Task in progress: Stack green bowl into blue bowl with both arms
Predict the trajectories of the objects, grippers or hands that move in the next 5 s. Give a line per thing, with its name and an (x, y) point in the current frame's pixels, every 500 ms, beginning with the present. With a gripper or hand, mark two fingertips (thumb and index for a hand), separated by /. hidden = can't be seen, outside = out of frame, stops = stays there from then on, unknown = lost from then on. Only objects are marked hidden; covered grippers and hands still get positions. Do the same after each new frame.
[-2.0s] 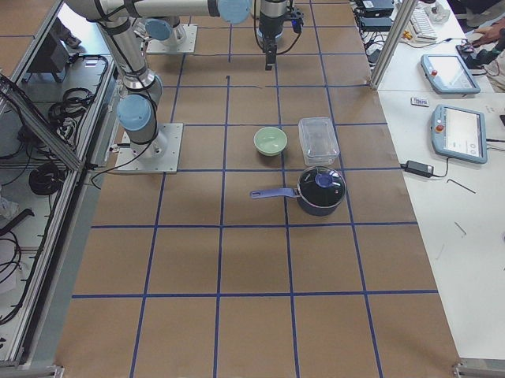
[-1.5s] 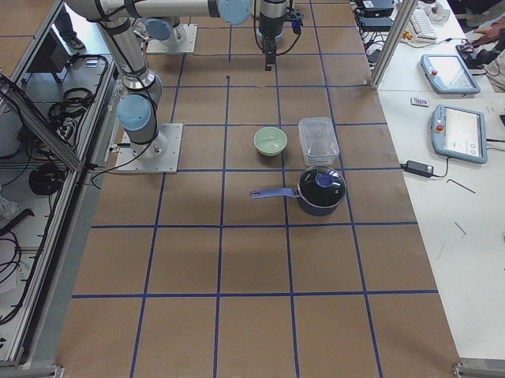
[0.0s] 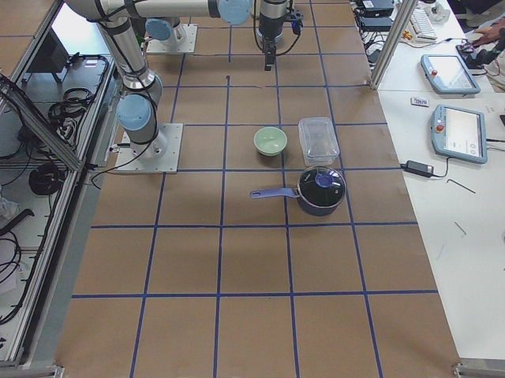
blue bowl: (268, 35) (268, 35) (268, 35) (268, 35) (268, 35) hidden hidden (268, 35) (269, 42) (270, 54) (271, 65)
robot's left gripper: outside outside outside outside outside (270, 16)/(271, 26) (267, 33)/(265, 43) (266, 39)/(265, 46) (268, 41)/(268, 41) (277, 46)/(277, 47) (275, 68)/(276, 68)
robot's right gripper: (266, 54)/(268, 70) (266, 54)/(268, 70) (265, 55)/(268, 71) (265, 55)/(268, 71) (268, 59)/(270, 75) (276, 79)/(277, 96) (278, 99)/(279, 116) (274, 114)/(275, 129) (271, 119)/(272, 134) (270, 122)/(270, 138) (269, 127)/(270, 141)

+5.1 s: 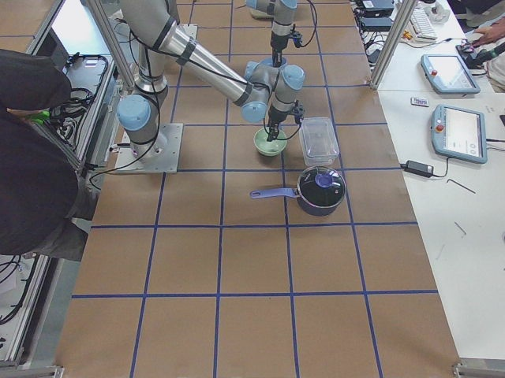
green bowl: (270, 141) (273, 141) (276, 142) (280, 121) (284, 99) (278, 87) (270, 76) (266, 71) (263, 70) (261, 72) (260, 74)
blue bowl: (271, 67) hidden hidden hidden (259, 79) stops
hand on the left: (35, 113)/(41, 111) outside outside outside (25, 243)/(29, 246) (24, 243)/(28, 247) stops
robot's left gripper: (273, 72)/(273, 72) (260, 83)/(260, 83) (263, 72)/(264, 79) (278, 27)/(279, 38) outside/(273, 8) outside outside stops
robot's right gripper: (269, 129)/(269, 141) (270, 135)/(270, 136) (276, 130)/(276, 131) (281, 120)/(281, 121) (284, 90)/(284, 90) (277, 71)/(277, 72) (271, 66)/(271, 67) (267, 63)/(267, 63) (265, 62)/(265, 63) (268, 58)/(265, 67) (285, 60)/(283, 71)

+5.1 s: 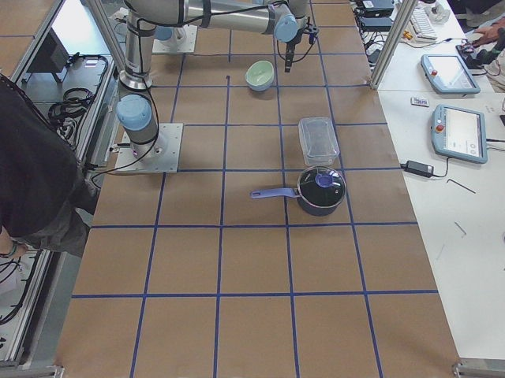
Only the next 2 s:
hand on the left: (22, 246)/(26, 250) (9, 247)/(13, 253) outside outside outside
robot's right gripper: (288, 60)/(287, 72) (291, 64)/(292, 78) (278, 62)/(281, 77) (271, 58)/(273, 73) (269, 56)/(271, 71)

